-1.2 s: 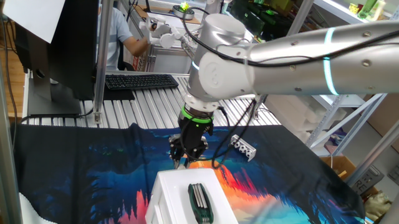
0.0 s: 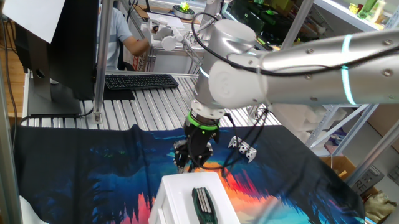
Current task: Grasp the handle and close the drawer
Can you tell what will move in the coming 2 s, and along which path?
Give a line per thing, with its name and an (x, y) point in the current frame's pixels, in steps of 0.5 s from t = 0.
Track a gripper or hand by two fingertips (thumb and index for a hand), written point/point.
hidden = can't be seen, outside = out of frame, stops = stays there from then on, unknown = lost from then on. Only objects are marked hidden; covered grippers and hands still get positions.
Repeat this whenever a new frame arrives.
human hand on the right: (153, 30)/(158, 27) (153, 30)/(157, 27) (150, 28)/(155, 25) (153, 23)/(157, 20) (155, 17)/(160, 14)
gripper: (179, 173)/(186, 173) (179, 173)/(186, 173) (172, 166)/(187, 167) (167, 138)/(191, 140) (180, 135)/(194, 136)

